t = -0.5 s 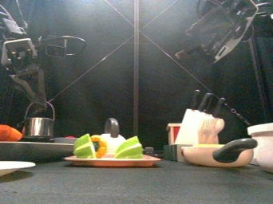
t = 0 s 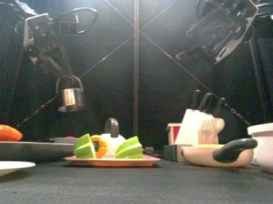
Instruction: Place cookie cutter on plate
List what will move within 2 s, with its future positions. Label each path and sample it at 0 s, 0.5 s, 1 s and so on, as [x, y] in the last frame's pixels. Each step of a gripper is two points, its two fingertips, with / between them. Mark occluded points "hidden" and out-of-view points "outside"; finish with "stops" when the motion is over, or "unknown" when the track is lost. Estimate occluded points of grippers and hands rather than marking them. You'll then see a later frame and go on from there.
metal cookie cutter with handle: [70, 95] [107, 107] [124, 130] [127, 142] [127, 144]
left gripper: [68, 82]/[73, 80] [104, 94]/[108, 92] [121, 118]/[125, 116] [122, 130]/[131, 127] [116, 131]/[134, 127]
right gripper: [177, 57]/[187, 34] [178, 58]/[188, 35] [180, 61]/[190, 38] stops

